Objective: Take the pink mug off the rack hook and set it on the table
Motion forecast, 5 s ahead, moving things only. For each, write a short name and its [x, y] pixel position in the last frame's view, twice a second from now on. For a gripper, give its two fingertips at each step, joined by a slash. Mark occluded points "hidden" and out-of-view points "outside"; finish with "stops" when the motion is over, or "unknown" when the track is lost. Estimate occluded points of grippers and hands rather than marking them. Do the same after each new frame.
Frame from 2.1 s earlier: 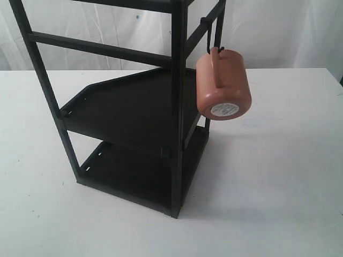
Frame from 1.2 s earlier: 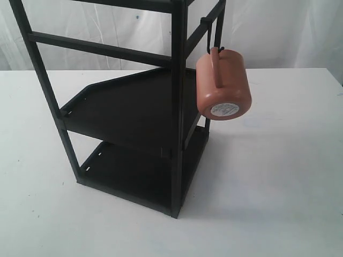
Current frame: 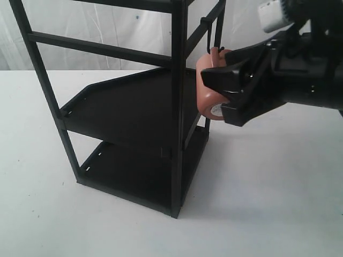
pink mug: [223, 84] [223, 84] [222, 84] [221, 83] [220, 82] [229, 77] [255, 76] [268, 107] [257, 138] [256, 128] [257, 131]
robot's right gripper: [201, 78]/[224, 60] [208, 71]/[232, 55] [206, 77]/[230, 61] [203, 70]/[226, 56] [210, 62]/[219, 57] [227, 53]/[234, 49] [268, 47]/[276, 44] [271, 92]/[278, 90] [251, 126]/[257, 125] [254, 111]/[260, 110] [258, 126]/[264, 125]

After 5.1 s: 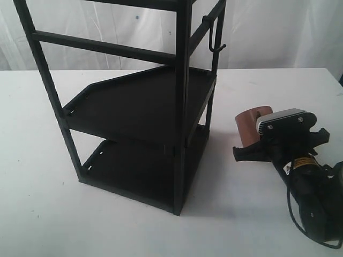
pink mug: [257, 132] [257, 132] [255, 127] [252, 113] [254, 106] [257, 113] [262, 123] [263, 125] stops
robot's right gripper: [256, 127]/[262, 126] [257, 128]/[263, 127] [253, 121]/[259, 119] [250, 89]/[255, 87] [254, 92]/[260, 91] [255, 106]/[261, 105] [264, 145]/[270, 144] [264, 146]/[269, 145] [259, 157]/[278, 153] [279, 158]/[301, 157] [302, 135]/[326, 134]

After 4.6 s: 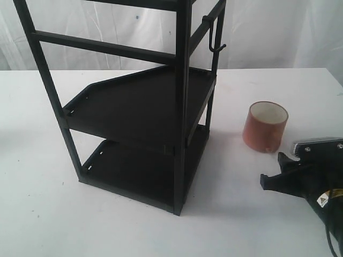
robot's right gripper: [281, 156]/[303, 154] [307, 127]/[326, 126] [334, 90]/[334, 90] outside outside outside outside outside outside stops

